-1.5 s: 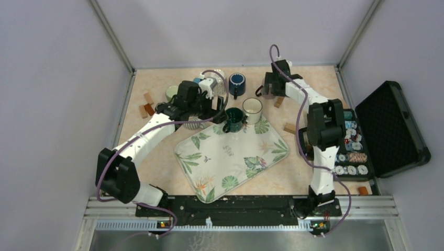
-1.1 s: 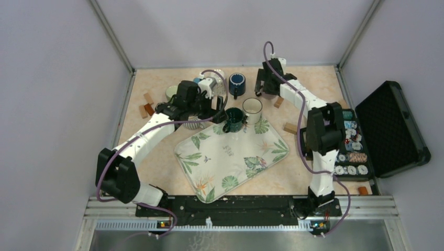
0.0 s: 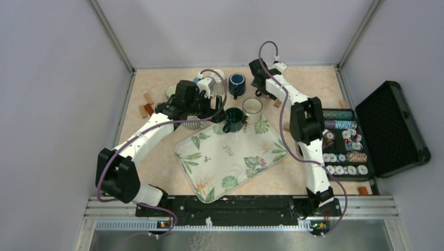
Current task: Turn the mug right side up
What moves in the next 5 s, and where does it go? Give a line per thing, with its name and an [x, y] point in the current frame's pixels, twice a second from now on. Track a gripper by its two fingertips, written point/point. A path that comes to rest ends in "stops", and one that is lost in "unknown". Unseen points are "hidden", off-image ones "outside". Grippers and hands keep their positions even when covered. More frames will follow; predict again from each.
lilac mug with black handle: [269, 90] [269, 90] [270, 91] [270, 91] [271, 90] [271, 90] [271, 89] [271, 89] [272, 84] [273, 78] [272, 70]
robot's left gripper: [213, 113]/[227, 117] [213, 112]/[227, 116] [213, 112]/[227, 116] [213, 112]/[227, 116] [213, 112]/[227, 117] [213, 112]/[227, 117] [213, 112]/[227, 117] [213, 112]/[227, 116] [213, 111]/[228, 113] [215, 112]/[229, 111] [216, 109]/[229, 107]
robot's right gripper: [260, 88]/[274, 96] [265, 96]/[278, 103] [266, 100]/[279, 104] [265, 97]/[277, 100] [267, 90]/[275, 92] [268, 92]/[274, 94] [269, 92]/[271, 93] [269, 92]/[270, 92] [269, 91]/[270, 91] [271, 83]/[272, 84] [271, 78]/[272, 78]

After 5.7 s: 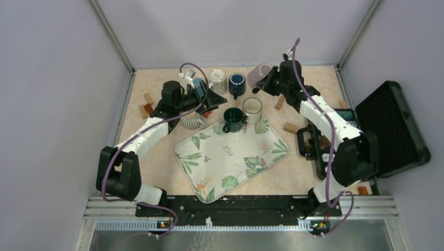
lilac mug with black handle: [259, 76] [251, 85] [248, 85] [240, 87] [231, 87] [227, 85] [226, 84] [226, 86] [224, 89] [218, 96] [212, 117]
robot's left gripper: [218, 106]/[226, 100] [221, 111]/[226, 103] [223, 109]/[226, 99] [226, 108]/[228, 98] [228, 104]/[227, 97] [228, 101]/[227, 97] [227, 99]/[226, 97] [227, 100]/[226, 98] [224, 101]/[224, 99] [212, 108]/[213, 107] [202, 129]/[205, 128]
robot's right gripper: [257, 85]/[258, 85] [250, 93]/[250, 94] [247, 93]/[248, 94] [240, 95]/[240, 96] [231, 97]/[231, 97] [228, 96]/[228, 96] [227, 95]/[227, 95] [226, 96]/[227, 98] [225, 99]/[233, 106] [234, 99]/[248, 104] [244, 98]/[261, 101]

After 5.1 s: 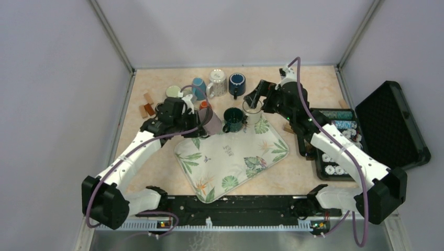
lilac mug with black handle: [210, 122] [209, 130] [210, 133] [213, 132] [216, 131] stops
robot's left gripper: [203, 133]/[206, 133] [203, 141]/[206, 141] [204, 144]/[206, 144] [206, 143]/[209, 143] [211, 142]/[213, 143] [210, 140]/[213, 141] [206, 139]/[218, 142] [198, 131]/[217, 133] [185, 118]/[203, 111] [186, 122]/[202, 111] [191, 128]/[204, 116]

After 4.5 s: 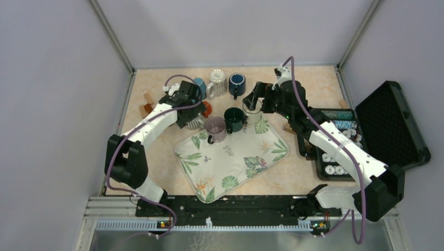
grey and white striped mug: [192, 121] [192, 121] [192, 120] [190, 120] [190, 120] [189, 120] [189, 118] [191, 110] [200, 99] [210, 87] [225, 78]
robot's left gripper: [187, 123]/[202, 112] [191, 129]/[203, 117] [193, 128]/[201, 121] [190, 127]/[196, 122] [194, 128]/[197, 125] [194, 128]/[197, 126] [193, 127]/[196, 126] [191, 121]/[194, 120] [195, 111]/[198, 110] [208, 101]/[212, 100] [224, 92]/[227, 91]
robot's right gripper: [244, 99]/[262, 100] [244, 100]/[262, 100] [244, 100]/[262, 100] [244, 99]/[262, 100] [244, 99]/[262, 100] [244, 100]/[262, 100] [244, 99]/[261, 101] [243, 101]/[260, 102] [240, 100]/[257, 102] [246, 96]/[257, 101] [253, 94]/[260, 99]

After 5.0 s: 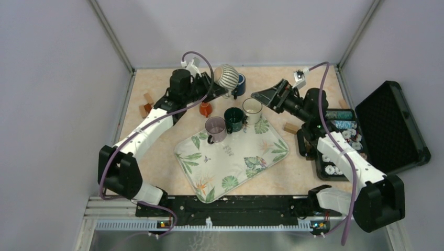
grey and white striped mug: [226, 77] [236, 76] [246, 76] [251, 76] [251, 75] [252, 79] [255, 85] [264, 100] [270, 112] [265, 129] [262, 132]
robot's left gripper: [225, 91]/[227, 90] [238, 86]/[239, 85] [245, 88]/[246, 86] [249, 91]/[250, 89] [249, 90]/[249, 88] [248, 95]/[250, 91] [245, 97]/[252, 93] [243, 98]/[252, 95] [235, 95]/[247, 93] [227, 94]/[241, 95] [223, 98]/[238, 99]
robot's right gripper: [253, 94]/[260, 99] [251, 93]/[253, 97] [249, 93]/[250, 97] [246, 93]/[246, 96] [245, 93]/[245, 94] [244, 96]/[245, 97] [250, 99]/[252, 100] [262, 106]/[264, 107] [268, 121]/[270, 122] [263, 137]/[265, 137] [261, 138]/[263, 138]

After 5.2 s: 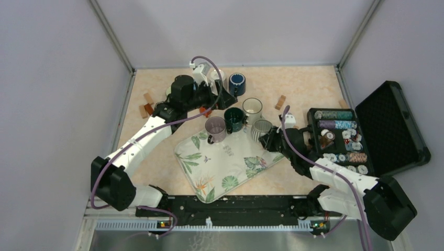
robot's left gripper: [222, 99]/[237, 100] [222, 100]/[236, 100] [221, 100]/[236, 101] [220, 102]/[235, 102] [219, 102]/[234, 101] [219, 102]/[233, 102] [219, 102]/[233, 101] [217, 102]/[232, 102] [209, 93]/[226, 93] [208, 81]/[225, 86] [208, 81]/[221, 86]
robot's right gripper: [260, 138]/[263, 138] [259, 138]/[262, 138] [259, 144]/[265, 144] [258, 142]/[265, 142] [260, 139]/[267, 140] [262, 139]/[270, 140] [262, 138]/[271, 139] [259, 136]/[275, 139] [259, 129]/[277, 132] [254, 121]/[273, 122] [254, 120]/[273, 122]

